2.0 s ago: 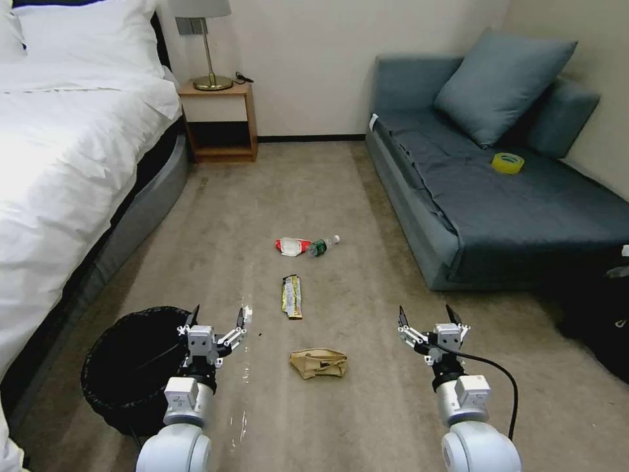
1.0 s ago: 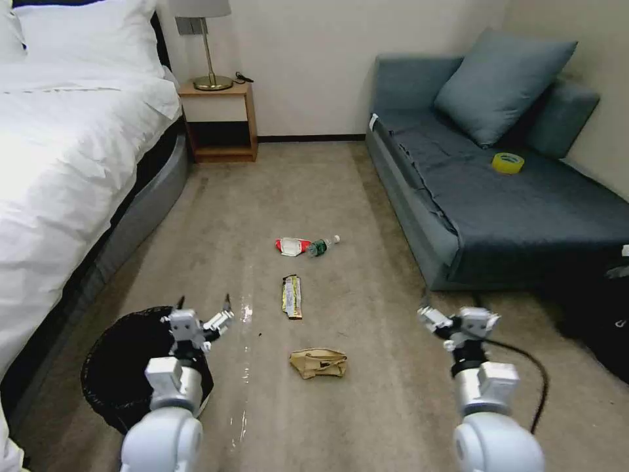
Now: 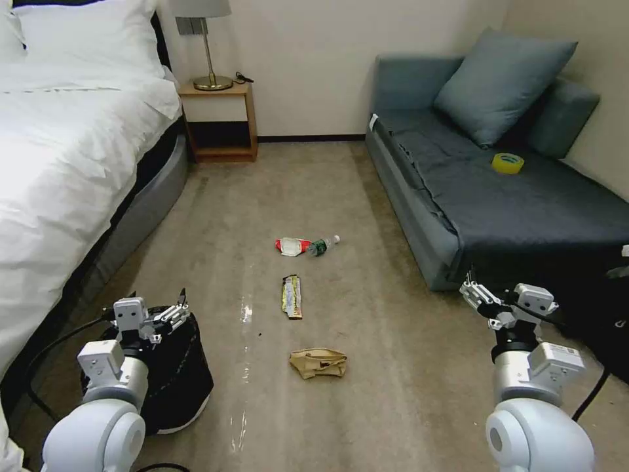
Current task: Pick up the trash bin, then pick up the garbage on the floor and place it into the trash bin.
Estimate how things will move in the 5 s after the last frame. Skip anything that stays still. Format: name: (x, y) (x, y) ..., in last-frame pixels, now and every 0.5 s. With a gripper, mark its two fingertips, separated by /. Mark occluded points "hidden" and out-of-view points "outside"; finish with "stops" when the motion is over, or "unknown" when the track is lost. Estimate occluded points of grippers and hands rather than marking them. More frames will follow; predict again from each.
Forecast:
black-lined trash bin: (146, 371) (146, 371) (146, 371) (146, 371) (146, 371) (148, 371) (150, 369) (142, 350) (131, 332) stops
crumpled brown paper bag: (318, 363) (318, 363) (318, 363) (318, 363) (318, 363) (318, 363) (318, 363) (318, 363) (318, 363) (319, 369) (319, 384)
yellow and silver snack wrapper: (292, 297) (292, 297) (292, 297) (292, 297) (292, 297) (292, 297) (292, 297) (292, 297) (292, 297) (292, 301) (291, 311)
robot's left gripper: (134, 299)/(185, 294) (43, 347)/(103, 330) (55, 351)/(110, 333) (58, 366)/(110, 348) (73, 380)/(118, 362) (92, 375)/(110, 368) (104, 373)/(107, 371) (86, 346)/(87, 346) (72, 327)/(73, 327) (75, 332)/(77, 331) (77, 333)/(78, 332)
robot's right gripper: (532, 281)/(473, 267) (526, 277)/(469, 264) (526, 278)/(469, 264) (530, 277)/(472, 263) (529, 278)/(471, 263) (534, 278)/(475, 263) (536, 277)/(477, 262) (559, 274)/(497, 256) (552, 268)/(491, 252) (539, 266)/(479, 253) (538, 266)/(478, 253)

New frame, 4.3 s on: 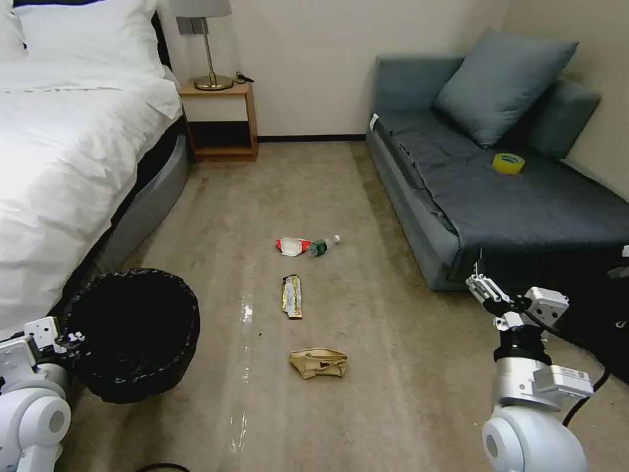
black-lined trash bin: (132, 334) (133, 335) (134, 336) (135, 336) (134, 340) (134, 344) (133, 349) (128, 354) stops
crumpled brown paper bag: (318, 363) (319, 378) (319, 392) (319, 407) (319, 407) (319, 407) (319, 407) (319, 407) (319, 407) (321, 402) (309, 362)
yellow and silver snack wrapper: (292, 297) (292, 307) (291, 317) (291, 326) stops
plastic bottle with green label: (322, 246) (323, 253) (323, 260) (323, 267) stops
red and white wipes packet: (292, 246) (292, 253) (292, 260) (292, 266) stops
robot's left gripper: (74, 331)/(75, 331) (77, 333)/(78, 332) (77, 334)/(78, 333) (78, 334)/(80, 334) (77, 337)/(78, 336) (76, 343)/(77, 342) (76, 347)/(77, 347) (69, 353)/(70, 352) stops
robot's right gripper: (543, 267)/(482, 253) (539, 266)/(478, 254) (535, 264)/(475, 252) (528, 259)/(468, 250) (412, 271)/(371, 296) (371, 340)/(345, 369) (340, 367)/(321, 400) (335, 380)/(327, 417) (333, 390)/(328, 417) (330, 399)/(329, 403) (320, 376)/(320, 376)

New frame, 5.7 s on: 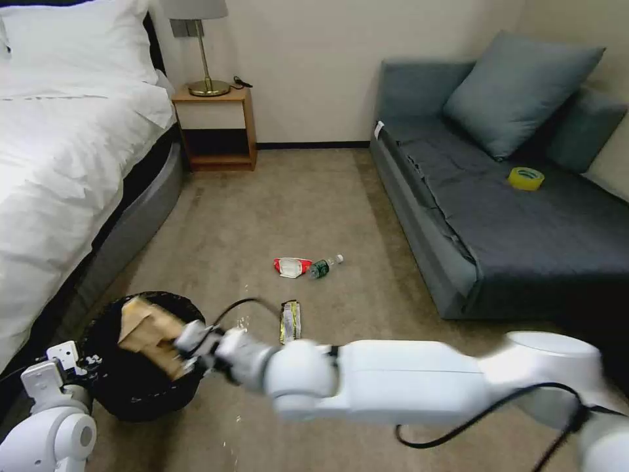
black-lined trash bin: (144, 356) (144, 352) (144, 354) (144, 353) (142, 352) (140, 351) (140, 351) (139, 353) (136, 355) (136, 359) (132, 363)
crumpled brown paper bag: (155, 336) (162, 327) (149, 353) (150, 364) (148, 368) (145, 367) (144, 367) (144, 368) (142, 370) (141, 374) (134, 379)
yellow and silver snack wrapper: (291, 326) (291, 326) (291, 326) (291, 326) (291, 326) (290, 329) (288, 351) (286, 382) (284, 397) stops
plastic bottle with green label: (323, 267) (323, 267) (323, 267) (323, 267) (323, 267) (323, 269) (323, 284) (323, 306) (323, 315) stops
red and white wipes packet: (292, 266) (292, 266) (292, 266) (292, 266) (292, 266) (291, 269) (289, 284) (288, 305) (287, 314) stops
robot's left gripper: (90, 355)/(91, 355) (88, 355)/(89, 355) (89, 355)/(90, 354) (85, 352)/(86, 351) (86, 352)/(87, 351) (82, 351)/(83, 351) (82, 353)/(83, 352) (81, 354)/(82, 353) (79, 356)/(81, 356) (78, 359)/(79, 359) (75, 361)/(76, 361)
robot's right gripper: (174, 342)/(174, 342) (172, 335)/(172, 336) (167, 324)/(152, 346) (317, 194)/(273, 213) (480, 245)/(419, 245) (468, 272)/(407, 271) (456, 273)/(398, 273) (448, 272)/(390, 273) (433, 272)/(376, 278) (385, 274)/(339, 278) (329, 330)/(291, 336)

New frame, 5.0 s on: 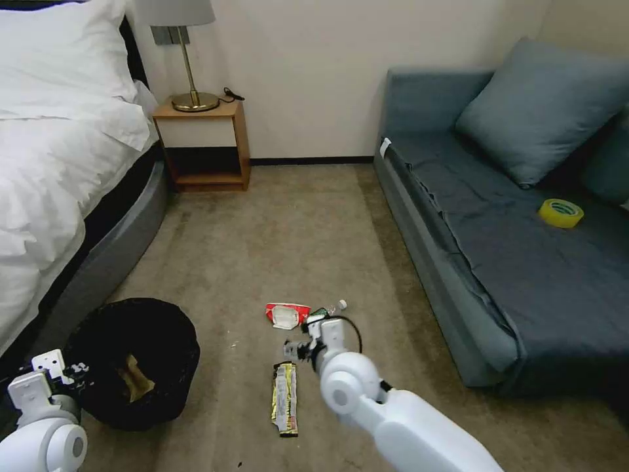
black-lined trash bin: (132, 363) (130, 363) (127, 361) (122, 364) (117, 365) (118, 364) (120, 364) (125, 361) (134, 358) (137, 354) (138, 353)
crumpled brown paper bag: (134, 379) (131, 379) (129, 377) (125, 380) (121, 381) (122, 380) (123, 380) (128, 376) (137, 373) (140, 370) (141, 369)
yellow and silver snack wrapper: (284, 399) (284, 399) (284, 399) (284, 399) (285, 398) (291, 393) (288, 382) (266, 335) (170, 299) (157, 335) (160, 357)
robot's left gripper: (75, 361)/(76, 361) (71, 363)/(72, 362) (68, 360)/(69, 360) (62, 364)/(63, 364) (56, 366)/(57, 366) (58, 365)/(59, 364) (60, 365)/(61, 364) (64, 361)/(66, 361) (75, 357)/(76, 357) (79, 354)/(80, 354) (80, 355)/(81, 355)
robot's right gripper: (329, 330)/(291, 336) (318, 357)/(284, 370) (309, 374)/(278, 392) (306, 380)/(277, 400) (305, 383)/(281, 401) (299, 386)/(290, 393) (291, 383)/(291, 383) (273, 342)/(273, 342) (165, 303)/(165, 303) (164, 352)/(160, 354) (172, 329)/(144, 347)

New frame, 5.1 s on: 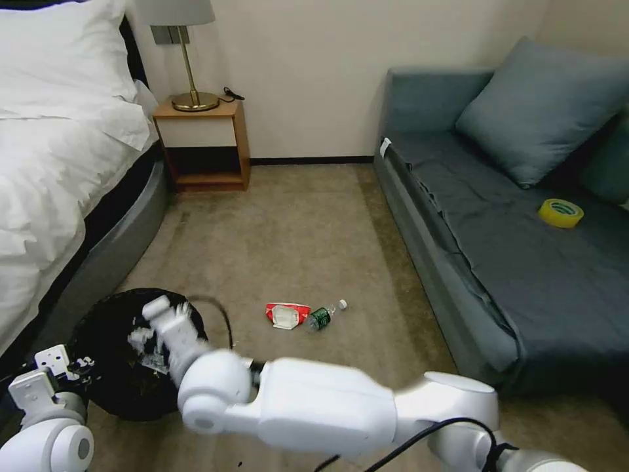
plastic bottle with green label: (323, 317) (323, 317) (323, 317) (323, 317) (324, 347) (325, 376) (325, 401) stops
red and white wipes packet: (287, 315) (287, 315) (287, 315) (287, 317) (284, 346) (281, 373) (280, 397) stops
robot's left gripper: (80, 355)/(81, 355) (80, 351)/(81, 351) (77, 349)/(78, 349) (75, 350)/(76, 350) (71, 350)/(72, 350) (70, 351)/(71, 351) (71, 352)/(72, 351) (73, 359)/(74, 358) (73, 363)/(74, 362) (72, 365)/(73, 364) (69, 366)/(70, 366)
robot's right gripper: (171, 315)/(137, 334) (310, 172)/(262, 186) (470, 234)/(411, 236) (451, 267)/(393, 269) (442, 265)/(386, 267) (433, 266)/(379, 268) (407, 272)/(360, 272) (351, 266)/(317, 286) (311, 324)/(315, 366) (319, 353)/(333, 390) (325, 363)/(340, 397)

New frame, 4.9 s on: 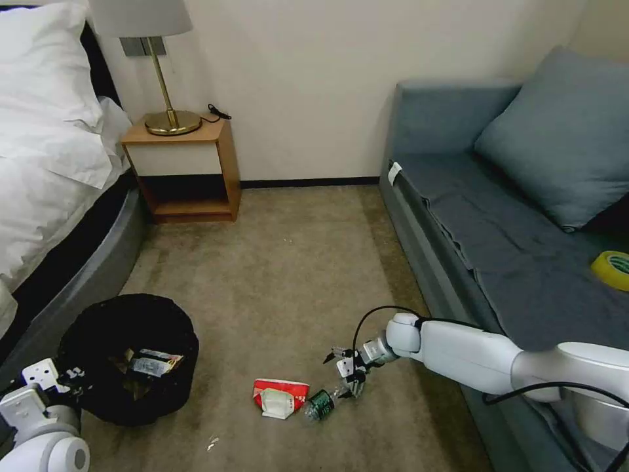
black-lined trash bin: (129, 359) (130, 359) (131, 359) (136, 358) (144, 357) (150, 356) (153, 355) (152, 356) (145, 353) (139, 351) (139, 351)
crumpled brown paper bag: (131, 375) (132, 375) (132, 375) (138, 374) (146, 374) (152, 373) (155, 372) hidden hidden hidden hidden
yellow and silver snack wrapper: (155, 363) (157, 363) (158, 364) (162, 363) (169, 363) (173, 361) (175, 362) (172, 370) (166, 365) (161, 363) (161, 363)
plastic bottle with green label: (325, 401) (323, 399) (321, 397) (293, 354) (247, 283) (180, 311) (146, 332) (157, 347) (153, 343) (148, 340) (148, 340)
robot's left gripper: (69, 366)/(71, 365) (70, 366)/(71, 365) (72, 365)/(73, 365) (74, 364)/(76, 363) (89, 361)/(90, 360) (93, 359)/(94, 359) (96, 358)/(97, 358) (96, 358)/(97, 358) (86, 356)/(87, 356) (81, 354)/(82, 353) (80, 354)/(81, 353)
robot's right gripper: (326, 362)/(341, 396) (318, 373)/(330, 403) (320, 382)/(328, 403) (325, 357)/(331, 376) (252, 269)/(250, 292) (177, 297)/(174, 321) (162, 313)/(160, 337) (167, 303)/(161, 349) (244, 249)/(223, 284) (278, 320)/(264, 358) (268, 377)/(269, 412)

